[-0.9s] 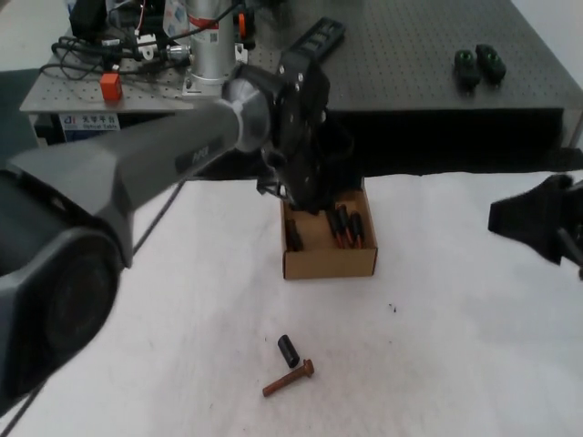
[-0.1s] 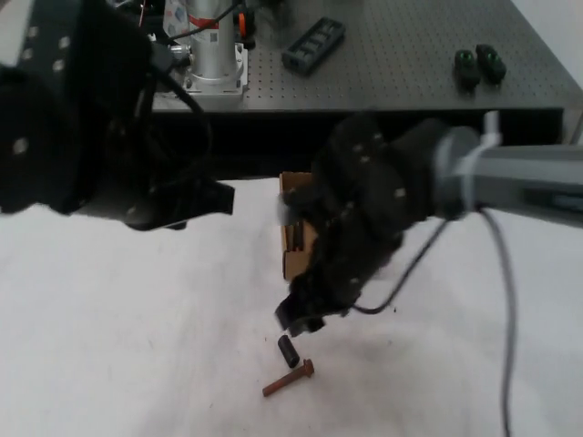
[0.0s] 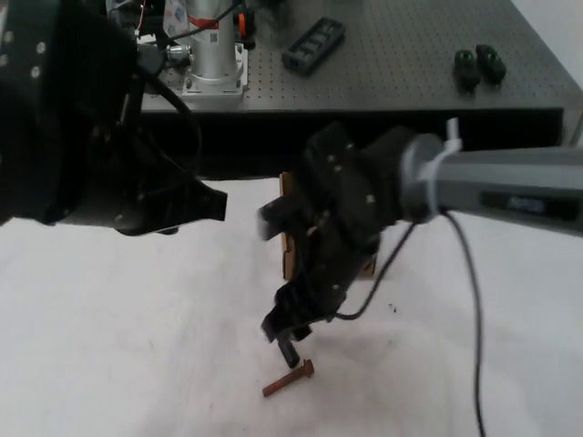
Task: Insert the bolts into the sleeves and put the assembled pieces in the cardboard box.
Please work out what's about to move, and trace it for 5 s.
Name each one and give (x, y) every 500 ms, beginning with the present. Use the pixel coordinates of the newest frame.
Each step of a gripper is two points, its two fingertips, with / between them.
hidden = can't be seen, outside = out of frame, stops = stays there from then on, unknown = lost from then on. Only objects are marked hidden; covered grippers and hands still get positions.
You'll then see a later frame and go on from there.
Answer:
black sleeve: (289, 351) (289, 351) hidden hidden hidden hidden hidden (376, 296) (363, 259) (357, 223) (367, 198)
rusty bolt: (290, 378) (290, 378) (290, 378) (290, 380) (291, 381) (289, 378) (289, 366) (325, 231) (352, 155) (358, 157) (367, 159)
left gripper: (164, 229)/(175, 230) (159, 240)/(170, 241) (172, 263)/(184, 265) (232, 315)/(246, 322) (292, 366)/(307, 379) (290, 368)/(300, 380) (290, 360)/(298, 370) (331, 212)/(334, 223) (361, 127)/(361, 140) (367, 128)/(367, 141) (373, 125)/(371, 142)
right gripper: (280, 341)/(307, 334) (283, 361)/(298, 358) (300, 331)/(312, 328) (389, 341)/(399, 340) (478, 351)/(486, 351) (478, 351)/(486, 351) (477, 350)/(486, 351) (412, 315)/(415, 323) (356, 256)/(356, 269) (349, 220)/(348, 233) (359, 194)/(357, 207)

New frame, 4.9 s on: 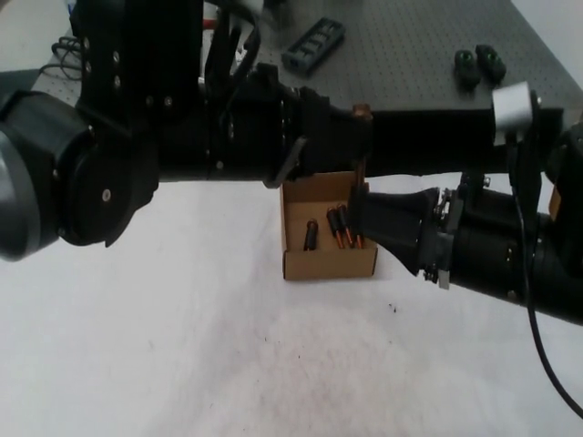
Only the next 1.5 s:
black sleeve: (360, 208) (395, 161) (362, 160) (323, 219)
rusty bolt: (361, 157) (394, 167) (362, 165) (325, 226)
left gripper: (370, 128)/(370, 141) (386, 111)/(376, 146) (201, 261)/(210, 272) (154, 353)/(169, 408)
right gripper: (352, 205)/(351, 218) (386, 153)/(384, 165) (357, 157)/(358, 168) (315, 218)/(330, 219)

